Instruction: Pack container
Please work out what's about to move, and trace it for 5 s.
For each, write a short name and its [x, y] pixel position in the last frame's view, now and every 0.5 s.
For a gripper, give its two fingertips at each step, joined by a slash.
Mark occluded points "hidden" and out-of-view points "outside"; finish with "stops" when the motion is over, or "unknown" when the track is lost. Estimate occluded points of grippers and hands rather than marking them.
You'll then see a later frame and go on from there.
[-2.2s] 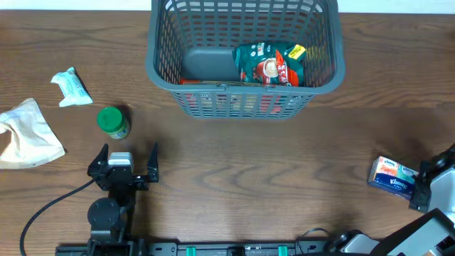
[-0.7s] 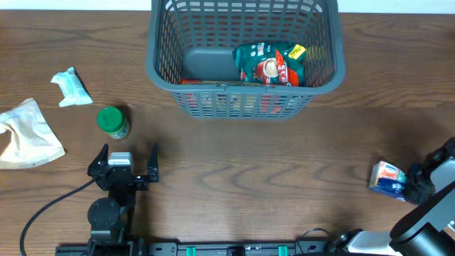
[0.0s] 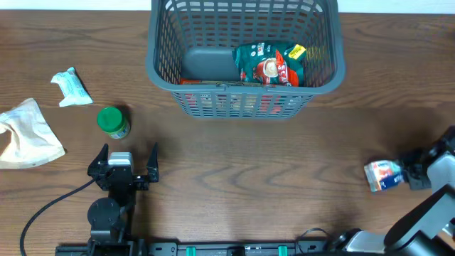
Kleenex tissue multipack: [408, 171] [434, 85] [380, 67] [325, 48] [291, 35] [288, 32] [268, 41] [257, 54] [247, 73] [242, 65] [242, 65]
robot's right gripper: [408, 165]/[409, 169] [440, 67]/[445, 70] [387, 12]/[393, 12] [311, 27]/[315, 24] [291, 36]/[295, 31] [285, 22]/[289, 18] [265, 53]/[268, 50] [257, 69]/[259, 65] [250, 80]/[259, 59] [254, 39]/[273, 19] [371, 0]/[432, 3]

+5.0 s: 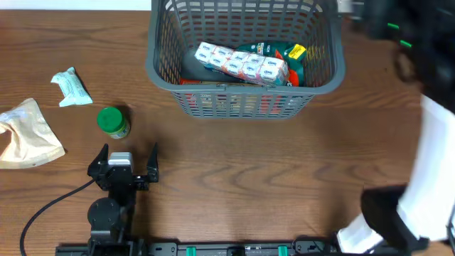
robot's left gripper: [109, 145]/[148, 145] [109, 145]/[148, 145] [109, 145]/[148, 145] [109, 145]/[148, 145] [109, 145]/[148, 145] [96, 139]/[139, 137] [67, 91]/[120, 90] [46, 77]/[102, 72] [64, 103]/[106, 90] [76, 98]/[114, 88] [87, 107]/[122, 97]
robot's right gripper: [371, 0]/[432, 3] [416, 11]/outside outside outside stops

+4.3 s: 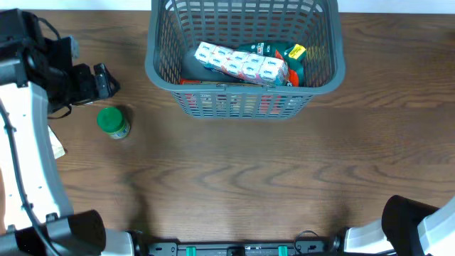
robot's left gripper: [71, 100]/[111, 90] [86, 103]/[121, 93] [92, 119]/[125, 109] [91, 120]/[124, 110] [99, 118]/[132, 111] [104, 120]/[137, 114] [102, 122]/[135, 116] [104, 126]/[137, 120] [103, 126]/[132, 120] [108, 134]/[135, 128] [107, 135]/[138, 129]

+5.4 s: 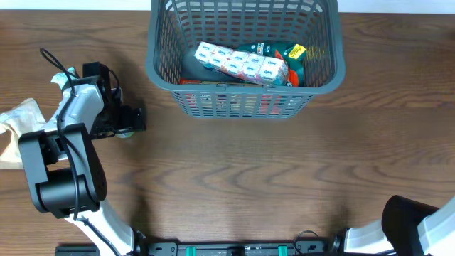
green-lidded jar: [119, 122] [119, 121] [119, 120] [119, 119] [118, 116] [106, 97] [84, 44] [160, 24] [202, 26] [207, 41] [205, 47]
robot's left gripper: [107, 136]/[139, 130] [107, 127]/[139, 120] [111, 124]/[133, 120] [110, 121]/[124, 118] [110, 122]/[124, 119] [94, 105]/[110, 100] [70, 49]/[90, 43] [149, 11]/[169, 13] [195, 23]/[212, 26] [192, 44]/[209, 46] [192, 48]/[207, 50]

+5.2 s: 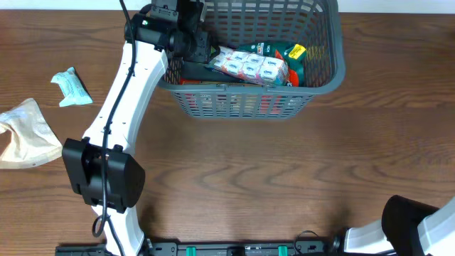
green-lidded jar: [205, 47] [197, 70] [191, 67] stops
small light teal packet: [72, 88] [72, 88] [72, 88] [72, 88] [72, 88] [72, 88] [72, 88] [72, 88] [73, 87] [73, 85] [61, 54]
robot's left gripper: [192, 48]/[207, 50] [181, 47]/[215, 52] [182, 35]/[218, 40] [79, 16]/[133, 9] [22, 68]/[63, 46] [39, 90]/[74, 73] [46, 88]/[79, 73] [54, 98]/[84, 82] [64, 101]/[93, 87] [77, 95]/[79, 94] [67, 66]/[68, 65]

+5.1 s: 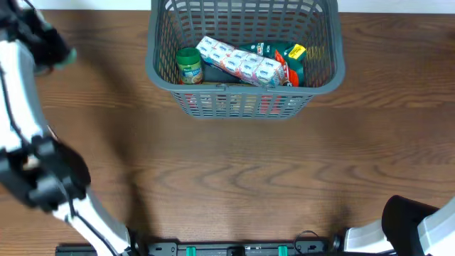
small light teal packet: [58, 48] [146, 4] [230, 20] [218, 43] [206, 65] [199, 79] stops
robot's left gripper: [58, 47]/[60, 46] outside [230, 29]/[232, 29] [231, 50]/[234, 51] [218, 46]/[248, 55] [139, 6]/[185, 9] [7, 93]/[56, 70] outside/[34, 119] outside/[30, 132] outside/[30, 128] [4, 159]/[32, 136]

